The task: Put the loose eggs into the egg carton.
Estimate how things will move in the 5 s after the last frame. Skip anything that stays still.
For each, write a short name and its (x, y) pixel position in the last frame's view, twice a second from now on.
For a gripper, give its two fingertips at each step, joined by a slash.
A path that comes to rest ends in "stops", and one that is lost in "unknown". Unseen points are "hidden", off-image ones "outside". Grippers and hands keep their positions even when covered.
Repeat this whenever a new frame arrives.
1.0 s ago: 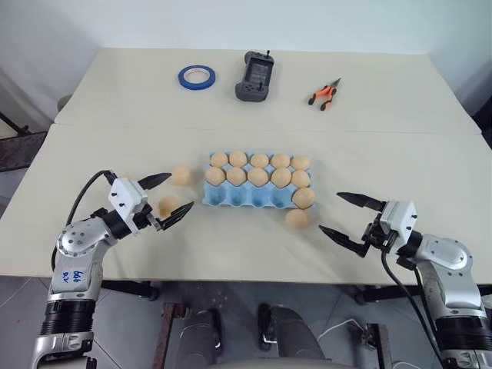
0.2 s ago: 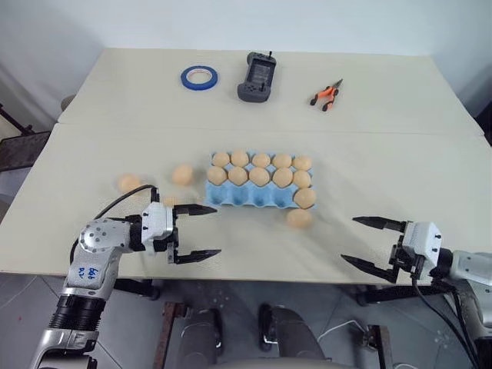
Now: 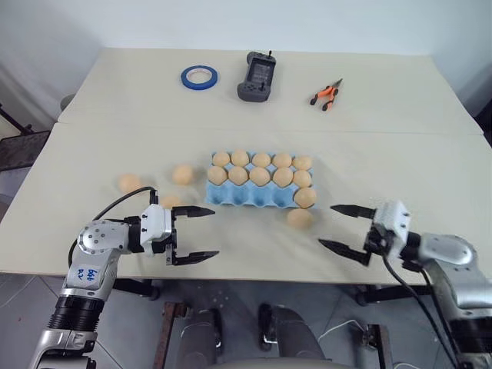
brown egg: (298, 219) (298, 220) (292, 220) (280, 196) (278, 194) (279, 194) (279, 194) (279, 194) (281, 194) (279, 193) (277, 192)
brown egg: (171, 206) (168, 206) (164, 208) (163, 208) (162, 209) (164, 208) (164, 208) (163, 209) (185, 198) (245, 186) (252, 192)
brown egg: (130, 184) (127, 185) (122, 187) (122, 187) (120, 187) (123, 187) (123, 187) (121, 187) (126, 185) (123, 186) (121, 187)
left gripper: (215, 212)/(219, 251) (204, 212)/(211, 250) (200, 211)/(210, 249) (194, 208)/(207, 244) (175, 210)/(194, 241) (107, 216)/(140, 233) (116, 212)/(149, 228) (160, 196)/(186, 211) (194, 186)/(205, 201) (247, 173)/(258, 192) (234, 165)/(248, 193)
right gripper: (330, 207)/(317, 240) (302, 215)/(292, 241) (282, 209)/(274, 228) (270, 183)/(260, 205) (276, 175)/(264, 206) (299, 200)/(294, 239) (288, 207)/(284, 246) (284, 206)/(281, 244) (286, 203)/(280, 241) (305, 191)/(292, 225) (307, 191)/(294, 226)

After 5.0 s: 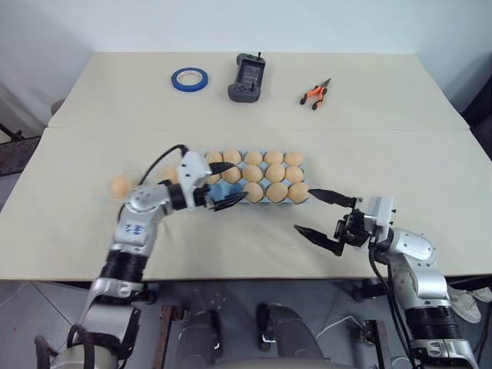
brown egg: (174, 176) (180, 175) (180, 175) (178, 174) (178, 173) (228, 191) (231, 192) (237, 191) (231, 193) stops
brown egg: (121, 187) (127, 184) (127, 184) (124, 185) (123, 185) (123, 185) (123, 185) (128, 184) (121, 187) (132, 181) (208, 184)
left gripper: (234, 165)/(248, 193) (114, 194)/(147, 211) (123, 187)/(156, 204) (166, 155)/(191, 170) (176, 163)/(192, 171) (235, 181)/(243, 197) (191, 163)/(209, 187) (72, 214)/(112, 218) (98, 171)/(134, 178) (124, 177)/(148, 179) (206, 175)/(221, 191)
right gripper: (307, 191)/(294, 226) (298, 188)/(290, 224) (298, 189)/(291, 226) (297, 192)/(288, 227) (298, 192)/(288, 227) (308, 195)/(296, 228) (307, 194)/(293, 228) (296, 194)/(285, 229) stops

